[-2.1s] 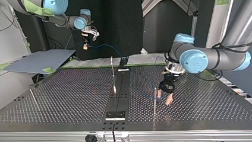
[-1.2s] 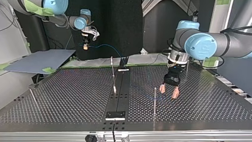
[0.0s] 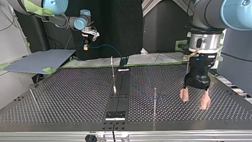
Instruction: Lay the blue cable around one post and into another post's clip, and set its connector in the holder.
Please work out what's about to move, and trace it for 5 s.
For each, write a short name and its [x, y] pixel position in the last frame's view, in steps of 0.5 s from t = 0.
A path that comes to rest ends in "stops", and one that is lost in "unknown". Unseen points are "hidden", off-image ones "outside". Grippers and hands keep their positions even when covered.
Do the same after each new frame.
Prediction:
robot's left gripper: [194, 96] [177, 87] [172, 86] [171, 86] [170, 85] [169, 85] [169, 85] [168, 85] [173, 85] [177, 84] [176, 84]

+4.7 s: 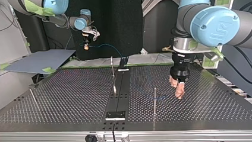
blue cable: [132, 78] [132, 78] [132, 78] [132, 78] [132, 78] [132, 78] [132, 77] [133, 76] [133, 75] [136, 74] [138, 73]
robot's left gripper: [177, 84] [173, 85] [172, 85] [172, 85] [160, 78] [143, 64] [131, 51] [128, 39] [131, 32] [136, 25] [133, 29]
robot's right gripper: [87, 47] [87, 47] [87, 46] [87, 46] [88, 46] [88, 46] [89, 46] [88, 46] [87, 48] [86, 52] [91, 53]

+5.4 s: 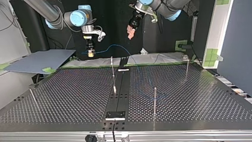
robot's left gripper: [131, 31] [125, 38] [121, 39] [119, 41] [121, 46] [123, 47] [123, 47] [124, 47] [122, 50] stops
robot's right gripper: [92, 54] [94, 54] [95, 54] [95, 54] [96, 53] [96, 53] [96, 53] [91, 54] [85, 53] [83, 52] [82, 54]

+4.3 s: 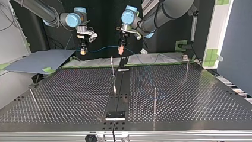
blue cable: [142, 71] [142, 71] [142, 71] [140, 71] [139, 72] [138, 73] stops
robot's left gripper: [121, 50] [122, 49] [121, 50] [119, 55] [120, 55] [120, 59] [121, 62] [123, 63] [123, 63] [123, 65] [124, 66]
robot's right gripper: [84, 52] [82, 53] [82, 54] [78, 57] [78, 56] [78, 56] [78, 59] [79, 60] [81, 60] [82, 60] [80, 62]

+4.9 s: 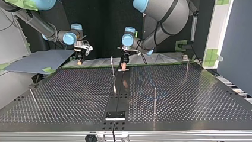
robot's left gripper: [124, 66] [124, 65] [122, 65] [124, 61] [119, 59] [119, 58] [114, 59] stops

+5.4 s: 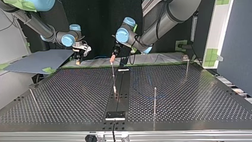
robot's left gripper: [114, 56] [116, 56] [123, 54] [133, 52] [139, 56] [145, 64] [154, 75] [161, 78] [160, 84] [163, 87] [167, 92]

